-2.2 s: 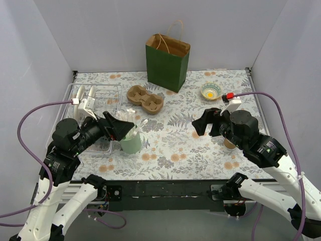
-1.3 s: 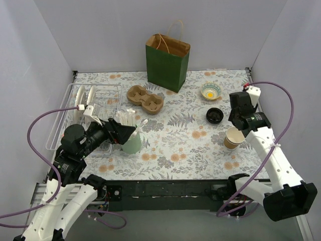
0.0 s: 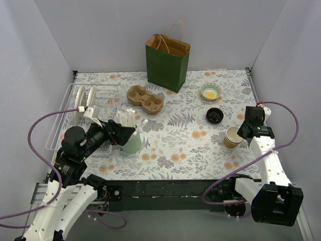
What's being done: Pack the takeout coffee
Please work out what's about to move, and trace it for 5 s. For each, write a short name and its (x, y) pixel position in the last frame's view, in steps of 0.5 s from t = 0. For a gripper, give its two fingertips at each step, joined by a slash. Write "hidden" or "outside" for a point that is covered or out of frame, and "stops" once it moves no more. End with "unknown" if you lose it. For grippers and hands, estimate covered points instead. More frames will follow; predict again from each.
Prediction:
brown paper cup: (233, 137) (234, 134) (233, 133) (231, 131) (219, 127) (210, 125) (208, 128) (207, 131) (208, 132) (213, 128) (213, 132)
second brown paper cup: (233, 139) (233, 136) (233, 135) (230, 133) (217, 129) (208, 127) (206, 130) (205, 133) (203, 138) (205, 137) (207, 137)
robot's left gripper: (120, 124)/(135, 127) (120, 124)/(134, 127) (120, 124)/(134, 127) (119, 124)/(134, 128) (132, 117)/(141, 119) (179, 128)/(188, 131) (189, 131)/(198, 130) (192, 133)/(201, 131) (191, 136)/(200, 134) (185, 130)/(196, 128) (167, 108)/(182, 108)
robot's right gripper: (244, 134)/(247, 135) (245, 134)/(245, 134) (246, 131)/(246, 131) (244, 133)/(244, 133) (231, 122)/(231, 122) (221, 125)/(221, 125) (219, 129)/(219, 129) (218, 131)/(218, 131) (218, 132)/(218, 132) (225, 127)/(225, 127) (224, 133)/(224, 133)

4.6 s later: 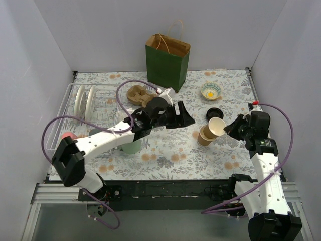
brown paper cup: (214, 128) (213, 133) (221, 131) (229, 129) (229, 124) (219, 112) (187, 137) (181, 141) (183, 141) stops
second brown paper cup: (205, 137) (207, 137) (217, 136) (226, 136) (230, 135) (231, 135) hidden (231, 135) (231, 135) hidden (231, 135)
robot's left gripper: (182, 122)/(194, 121) (160, 105)/(176, 105) (148, 104)/(165, 104) (141, 107)/(158, 106) (140, 108)/(157, 108) (135, 109)/(154, 110) (127, 114)/(145, 115) (125, 121)/(144, 122) (124, 124)/(143, 125) (119, 124)/(137, 126) (115, 125)/(132, 127)
robot's right gripper: (226, 128)/(226, 128) (224, 133)/(224, 133) (232, 135)/(232, 135) (242, 134)/(242, 134) (245, 130)/(245, 130) (230, 112)/(230, 112) (195, 134)/(195, 134) (190, 138)/(190, 138) (192, 137)/(195, 138) (202, 118)/(209, 118) (206, 118)/(214, 117)

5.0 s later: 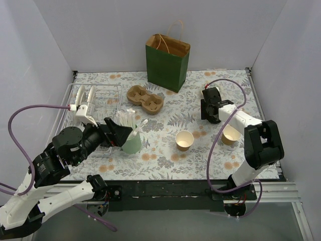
black plastic cup lid: (215, 115) (215, 115) (214, 115) (210, 110) (196, 107) (188, 112) (192, 117) (193, 118) stops
robot's left gripper: (115, 126)/(132, 127) (110, 126)/(127, 127) (110, 126)/(128, 127) (111, 126)/(129, 127) (131, 120)/(148, 122) (166, 115)/(174, 113) (180, 119)/(183, 115) (185, 126)/(187, 122) (187, 126)/(189, 123) (188, 126)/(188, 123) (188, 127)/(189, 125)
robot's right gripper: (205, 117)/(214, 117) (206, 116)/(210, 115) (208, 115)/(209, 115) (210, 112)/(210, 112) (188, 103)/(188, 102) (188, 118)/(188, 117) (196, 126)/(195, 125) (195, 127)/(195, 126) stops

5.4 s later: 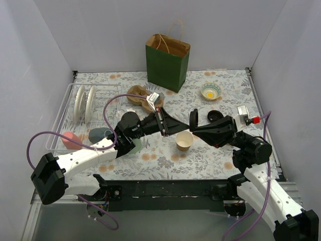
black plastic cup lid: (194, 120) (193, 122) (192, 124) (184, 121) (183, 111) (181, 123) (180, 137) (181, 141) (180, 142) (180, 143) (184, 136)
robot's left gripper: (189, 126)/(189, 126) (188, 124)/(190, 121) (175, 121)/(178, 115) (173, 121)/(176, 116) (168, 117)/(169, 113) (159, 114)/(164, 121) (159, 119)/(161, 139) (177, 130)/(173, 147) (181, 130)/(177, 146) (180, 137)/(178, 144) (179, 134)/(178, 140)
robot's right gripper: (193, 130)/(193, 128) (192, 129)/(192, 129) (194, 134)/(194, 134) (184, 128)/(184, 128) (183, 119)/(183, 119) (181, 119)/(181, 119) (183, 140)/(183, 140) (183, 144)/(183, 144) (182, 145)/(182, 145) (183, 145)/(183, 145) (188, 126)/(185, 120)

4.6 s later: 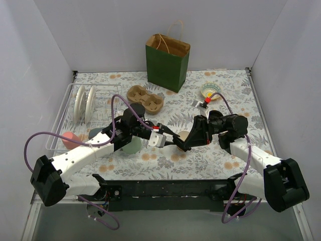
black plastic cup lid: (180, 144) (185, 135) (188, 121) (186, 128) (185, 129) (185, 131) (186, 135) (185, 139) (184, 138) (183, 137) (181, 137)
robot's left gripper: (180, 137)/(178, 144) (179, 132)/(179, 138) (182, 121)/(184, 123) (181, 131)/(184, 130) (181, 131)/(184, 131) (178, 134)/(186, 132) (164, 118)/(179, 116) (144, 110)/(161, 108) (143, 110)/(160, 109) stops
robot's right gripper: (183, 145)/(182, 145) (188, 121)/(185, 114) (202, 100)/(208, 96) (192, 119)/(196, 117) (192, 125)/(195, 124) (193, 128)/(193, 128) (193, 132)/(193, 132) (192, 135)/(192, 135) (191, 135)/(191, 135) (189, 133)/(189, 133) (188, 133)/(188, 133)

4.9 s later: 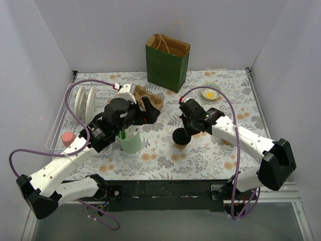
brown paper cup: (181, 140) (181, 140) (181, 140) (181, 140) (183, 140) (184, 140) (185, 140) (187, 141) (187, 138) (202, 133) (209, 132)
black plastic cup lid: (182, 137) (181, 137) (181, 137) (182, 137) (183, 137) (185, 136) (186, 137) (188, 138) (189, 135) (203, 130) (210, 129)
robot's left gripper: (143, 112)/(159, 111) (144, 113)/(160, 114) (158, 120)/(170, 122) (169, 129)/(176, 130) (174, 132)/(179, 132) (176, 131)/(181, 131) (177, 133)/(182, 133) (172, 127)/(184, 128) (167, 109)/(184, 110) (147, 107)/(167, 108) (142, 111)/(162, 113)
robot's right gripper: (188, 132)/(188, 132) (185, 134)/(191, 132) (183, 132)/(192, 130) (185, 131)/(191, 129) (187, 132)/(190, 131) (189, 131)/(192, 131) (191, 133)/(195, 132) (193, 133)/(195, 133) (195, 132)/(195, 132) (211, 126)/(211, 126) (217, 127)/(220, 127)

